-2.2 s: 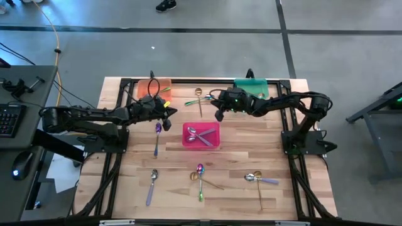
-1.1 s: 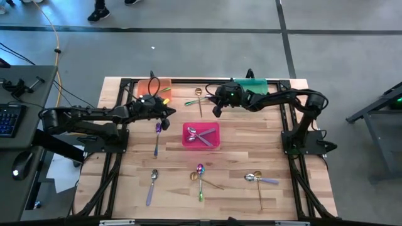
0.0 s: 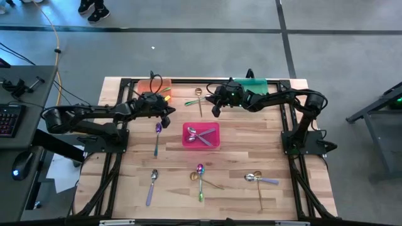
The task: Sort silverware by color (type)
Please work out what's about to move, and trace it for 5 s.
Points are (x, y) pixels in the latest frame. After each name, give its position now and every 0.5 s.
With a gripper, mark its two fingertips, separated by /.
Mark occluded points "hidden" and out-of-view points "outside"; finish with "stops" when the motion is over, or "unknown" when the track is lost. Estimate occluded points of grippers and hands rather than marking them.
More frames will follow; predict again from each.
robot's left gripper: (175, 110)/(175, 110) (181, 101)/(181, 101) (184, 102)/(184, 102) (190, 105)/(190, 106) (188, 106)/(188, 106) (189, 111)/(189, 111) (190, 105)/(190, 105) (192, 97)/(193, 98) (192, 97)/(193, 100) (192, 97)/(194, 100) (191, 100)/(192, 104)
robot's right gripper: (206, 99)/(206, 99) (208, 99)/(208, 99) (206, 94)/(208, 91) (204, 106)/(205, 105) (200, 103)/(200, 103) (206, 111)/(206, 111) (207, 107)/(207, 107) (215, 105)/(215, 105) (217, 100)/(217, 100) (218, 99)/(218, 99) (214, 102)/(214, 102)

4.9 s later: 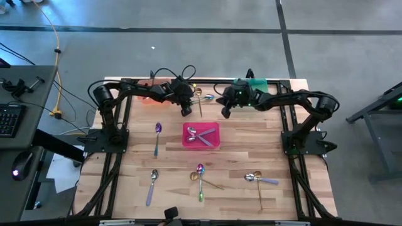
iridescent spoon: (200, 100) (200, 100) (200, 100) (199, 95) (198, 90) (178, 75) (160, 82) (158, 86) (158, 93) stops
robot's left gripper: (191, 101)/(192, 105) (190, 100)/(191, 104) (190, 100)/(191, 103) (191, 100)/(191, 101) (190, 93)/(190, 93) (172, 83)/(172, 83) (155, 89)/(155, 89) (150, 94)/(150, 94) (147, 93)/(148, 94) (160, 94)/(160, 95) (178, 99)/(178, 99)
robot's right gripper: (215, 101)/(215, 101) (213, 102)/(213, 102) (215, 104)/(215, 104) (215, 105)/(215, 105) (217, 102)/(217, 102) (218, 101)/(218, 101) (220, 98)/(220, 98) (220, 97)/(220, 97) (220, 97)/(220, 97) (232, 92)/(232, 92) (233, 106)/(233, 106)

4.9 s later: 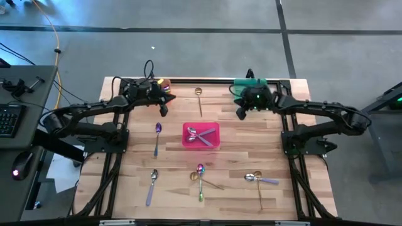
robot's left gripper: (176, 97)/(176, 97) (188, 109)/(188, 109) (192, 120)/(192, 120) (192, 126)/(192, 126) stops
robot's right gripper: (234, 102)/(234, 102) (233, 117)/(233, 117) (230, 132)/(230, 131) (215, 150)/(217, 146) (205, 182)/(206, 177) (204, 186)/(206, 181) (207, 182)/(207, 182) (221, 162)/(221, 162) (208, 170)/(209, 166) (208, 182)/(209, 177) (209, 180)/(209, 177)

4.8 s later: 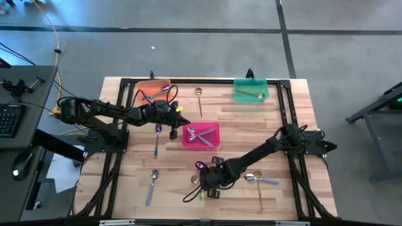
gold spoon: (207, 181) (208, 178) (225, 136) (247, 93) (252, 86) (253, 88) (253, 90) (253, 91) (253, 92) (252, 92) hidden
robot's left gripper: (190, 123)/(190, 123) (190, 123)/(190, 123) (190, 123)/(190, 123) (190, 114)/(190, 114) (188, 106)/(188, 106) (187, 103)/(187, 103) (187, 103)/(187, 103) (187, 102)/(187, 102) (188, 102)/(188, 102) (188, 102)/(188, 102) (169, 84)/(169, 84)
robot's right gripper: (209, 181)/(209, 177) (209, 176)/(209, 176) (226, 140)/(226, 139) (250, 95)/(250, 95) (251, 83)/(251, 83) (252, 87)/(252, 87) (254, 91)/(254, 91) (254, 93)/(254, 93) (253, 93)/(255, 91) (244, 85)/(244, 85) (231, 96)/(231, 96)

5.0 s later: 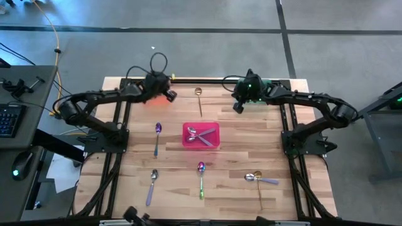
robot's left gripper: (169, 84)/(169, 84) (167, 84)/(167, 84) (172, 80)/(172, 80) (180, 84)/(180, 84) (184, 91)/(184, 91) (191, 102)/(191, 102) (195, 107)/(195, 107) (198, 117)/(198, 117) (191, 123)/(191, 123) (190, 127)/(190, 127) (190, 128)/(190, 128)
robot's right gripper: (231, 96)/(231, 96) (229, 99)/(229, 99) (229, 99)/(229, 99) (224, 104)/(224, 104) (225, 112)/(225, 112) (229, 128)/(229, 128) (234, 139)/(234, 139) (243, 154)/(243, 154) (250, 164)/(250, 164) (253, 172)/(253, 172) (251, 182)/(253, 181)

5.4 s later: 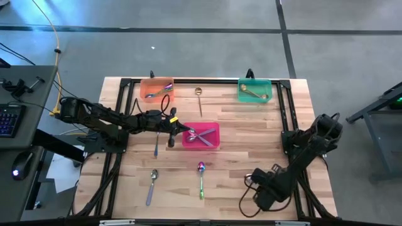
silver spoon with lavender handle: (261, 180) (261, 180) (261, 179) (262, 177) hidden (240, 175) (240, 175) (240, 175) (240, 174) (239, 173) (237, 173)
robot's right gripper: (263, 187)/(267, 182) (265, 185)/(268, 180) (266, 183)/(266, 182) (267, 179)/(267, 179) (260, 176)/(260, 176) (238, 168)/(238, 168) (240, 168)/(240, 168) (244, 170)/(244, 170) (244, 175)/(246, 169) (235, 174)/(238, 169) (232, 171)/(232, 171)

